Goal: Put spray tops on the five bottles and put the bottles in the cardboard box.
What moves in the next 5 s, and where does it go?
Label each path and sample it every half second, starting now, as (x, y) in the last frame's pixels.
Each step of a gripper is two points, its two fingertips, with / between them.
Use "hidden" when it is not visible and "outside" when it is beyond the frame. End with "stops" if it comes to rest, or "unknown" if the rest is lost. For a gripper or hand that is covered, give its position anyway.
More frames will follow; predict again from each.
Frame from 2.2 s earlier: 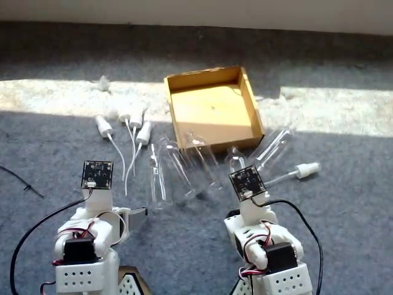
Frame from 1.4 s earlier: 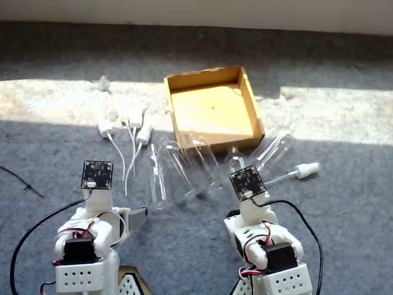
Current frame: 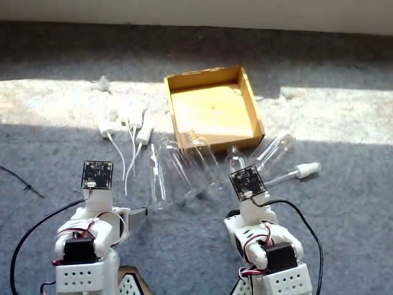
clear plastic bottle: (271, 153) (280, 152) (279, 152) (279, 152) (279, 152) hidden (279, 152) stops
clear plastic bottle: (239, 174) (247, 165) (245, 167) (239, 170) (236, 173) stops
left gripper: (103, 210)/(147, 211) (103, 210)/(147, 211) (103, 210)/(147, 211) (103, 210)/(147, 211) (103, 210)/(147, 211) (103, 210)/(147, 211) (103, 210)/(147, 211) (103, 210)/(147, 211) (103, 210)/(147, 211) (117, 209)/(160, 218) (124, 209)/(166, 222)
right gripper: (236, 211)/(247, 207) (250, 189)/(261, 186) (255, 194)/(265, 190) (258, 206)/(268, 202) (268, 192)/(279, 190) (271, 168)/(282, 165) (272, 141)/(283, 140) (265, 130)/(276, 129) (256, 134)/(267, 132) (215, 158)/(225, 154) (200, 167)/(211, 163)

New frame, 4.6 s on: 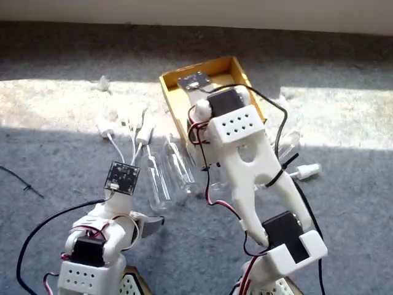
clear plastic bottle: (279, 152) (279, 152) (279, 152) (279, 152) (279, 152) (279, 152) (279, 152) (280, 152) (282, 151) (284, 150) (304, 154)
right gripper: (205, 163)/(216, 160) (199, 168)/(209, 164) (199, 168)/(209, 164) (221, 158)/(232, 155) (264, 122)/(285, 124) (272, 123)/(305, 131) (277, 122)/(309, 135) (279, 121)/(310, 135) (279, 127)/(308, 141) (278, 132)/(302, 145) (295, 135)/(319, 145)

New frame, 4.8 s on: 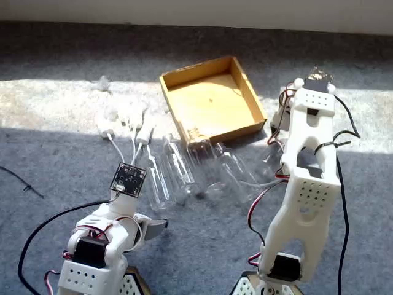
clear plastic bottle: (284, 150) (333, 159) (362, 173) (361, 187) (362, 189) (362, 187) (364, 172) (366, 163) hidden hidden hidden
clear plastic bottle: (159, 179) (159, 179) (159, 179) (159, 179) (159, 179) (159, 179) (159, 179) (147, 168) (143, 170) (139, 171) (139, 171)
left gripper: (125, 210)/(167, 223) (125, 210)/(167, 223) (125, 210)/(167, 223) (125, 210)/(167, 223) (125, 210)/(167, 223) (125, 210)/(167, 223) (125, 210)/(167, 223) (103, 183)/(141, 193) (79, 151)/(120, 158) (54, 119)/(99, 122) (68, 123)/(106, 124)
right gripper: (277, 134)/(300, 146) (321, 136)/(348, 143) (345, 149)/(374, 153) (342, 169)/(371, 173) (343, 169)/(373, 177) (345, 167)/(373, 177) (345, 139)/(375, 151) (347, 127)/(381, 136) (310, 144)/(345, 148) (274, 161)/(309, 160) (270, 163)/(305, 160)

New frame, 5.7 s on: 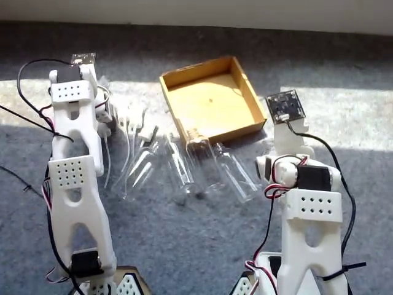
clear plastic bottle: hidden hidden hidden (208, 161) (202, 171) (200, 175) (200, 175) (204, 174) (217, 172) stops
white spray top: (106, 141) (101, 138) (108, 125) (125, 112) (176, 92) (190, 85) (189, 93) (200, 122) (209, 151) stops
left gripper: (88, 129)/(115, 127) (94, 125)/(111, 124) (102, 107)/(123, 110) (118, 88)/(142, 93) (167, 67)/(192, 70) (179, 60)/(204, 61) (178, 69)/(203, 70) (191, 102)/(214, 105) (197, 132)/(221, 140) (198, 138)/(221, 146) (195, 124)/(232, 146)
right gripper: (265, 166)/(300, 161) (257, 165)/(291, 159) (220, 162)/(250, 151) (190, 162)/(215, 146) (183, 171)/(210, 155) (181, 175)/(208, 158) (181, 175)/(208, 158) (184, 174)/(211, 157) (197, 169)/(225, 152) (197, 170)/(225, 153) (196, 172)/(227, 155)

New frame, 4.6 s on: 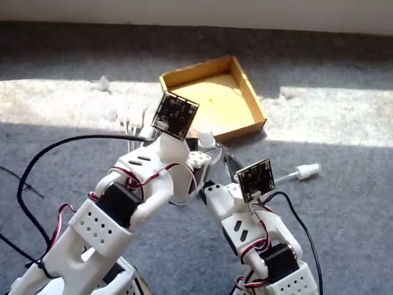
clear plastic bottle: (216, 173) (215, 174) (242, 121) (248, 74) (232, 50) (234, 48) (228, 58) (226, 61) (225, 62) (226, 63) (229, 66)
white spray top: (209, 153) (205, 152) (238, 96) (248, 46) (234, 22) (239, 20) (232, 30) (230, 32) (230, 34) (232, 35) (233, 36)
left gripper: (198, 139)/(220, 147) (195, 120)/(235, 145) (159, 143)/(196, 158) (136, 156)/(172, 165) stops
right gripper: (196, 170)/(225, 154) (196, 173)/(227, 155) (222, 112)/(257, 101) (230, 61)/(264, 55) (219, 36)/(249, 33) (223, 30)/(251, 31) (217, 42)/(244, 42) (215, 44)/(242, 44) (215, 45)/(242, 44) (216, 46)/(242, 45) (218, 46)/(246, 46)

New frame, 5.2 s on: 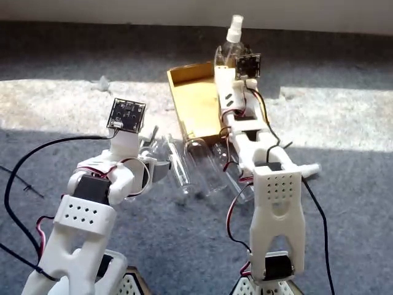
clear plastic bottle: (230, 67) (232, 70) (233, 72) (235, 75) (238, 77) (238, 77) (238, 77) (238, 77) (238, 77) (239, 79) (241, 81)
white spray top: (234, 37) (237, 40) (240, 43) (241, 46) (241, 49) (241, 49) (241, 49) (241, 49) (241, 49) (242, 50) (245, 53)
right gripper: (219, 47)/(248, 46) (220, 47)/(253, 47) (222, 47)/(258, 48) (223, 39)/(262, 42) (235, 17)/(276, 19) (253, 33)/(295, 30) (255, 88)/(295, 80) (253, 100)/(290, 94) (251, 113)/(285, 109) (250, 121)/(282, 118) (250, 126)/(281, 124)

